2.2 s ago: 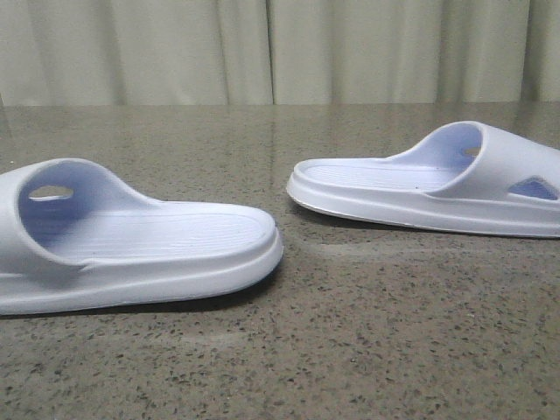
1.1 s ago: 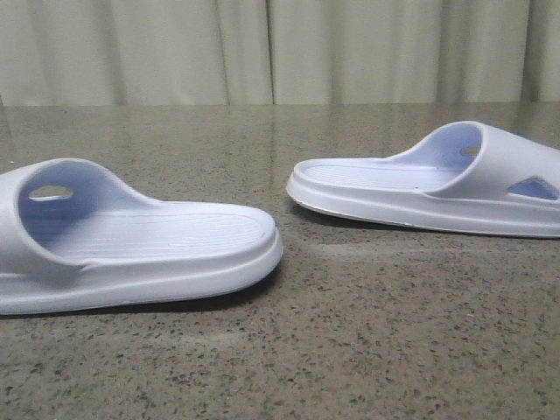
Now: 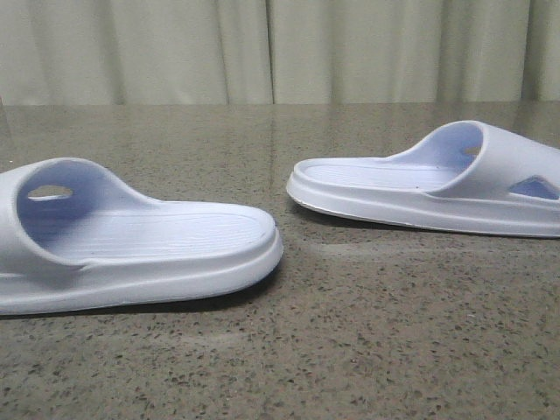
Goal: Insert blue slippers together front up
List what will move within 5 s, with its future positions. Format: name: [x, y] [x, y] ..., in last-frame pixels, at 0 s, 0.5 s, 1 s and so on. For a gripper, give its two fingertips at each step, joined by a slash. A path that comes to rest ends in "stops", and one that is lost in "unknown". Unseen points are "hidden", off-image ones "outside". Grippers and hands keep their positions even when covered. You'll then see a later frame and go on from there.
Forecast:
pale blue slipper: [124, 243] [124, 243] [124, 243] [124, 243] [124, 243] [124, 243] [124, 243] [124, 243] [131, 242] [129, 224] [126, 142]

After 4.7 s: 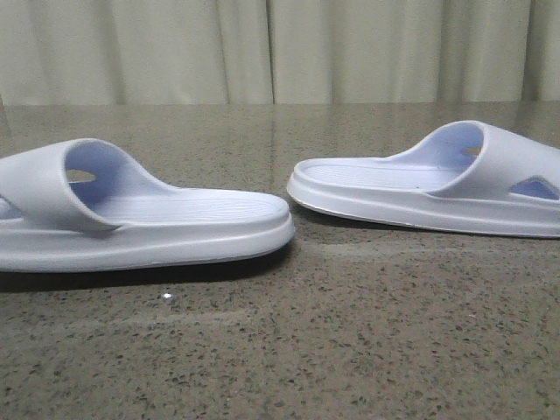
pale blue slipper: [128, 215] [124, 93] [131, 60] [133, 65] [134, 70] [135, 72] [135, 72] [136, 73] [136, 73] [148, 72] [162, 70]
pale blue slipper: [443, 185] [443, 185] [443, 185] [443, 185] [443, 185] [443, 185] [425, 182] [423, 162] [362, 8] [314, 4] [267, 7]
right gripper: outside outside outside outside outside outside [531, 86]/[544, 172] [536, 53]/[542, 150] outside outside outside

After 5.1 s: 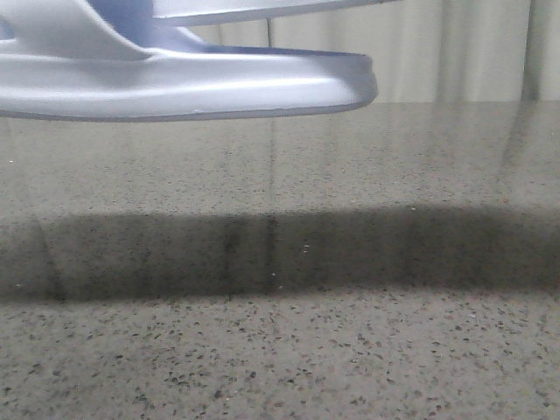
pale blue slipper: [165, 70] [197, 19] [232, 19] [261, 23] [227, 48] [195, 61] [197, 50] [254, 19] [237, 82] [219, 144] [208, 187]
pale blue slipper: [258, 8] hidden hidden hidden [346, 7] [367, 18] [361, 12] hidden hidden hidden [363, 142]

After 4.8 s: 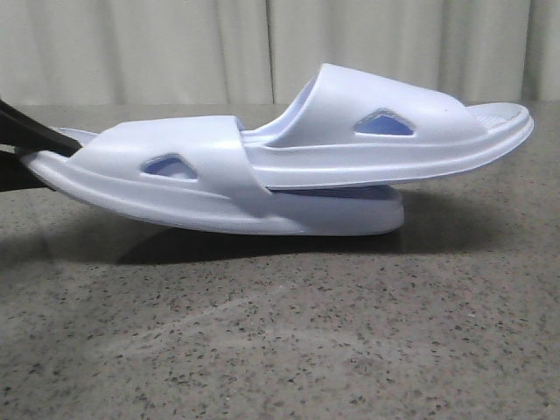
pale blue slipper: [209, 182] [206, 195] [203, 205] stops
pale blue slipper: [366, 140] [359, 144] [354, 147] stops
left gripper: [78, 150]/[58, 182] [66, 147]/[26, 188] [56, 145]/[0, 192] outside outside outside outside outside outside outside outside

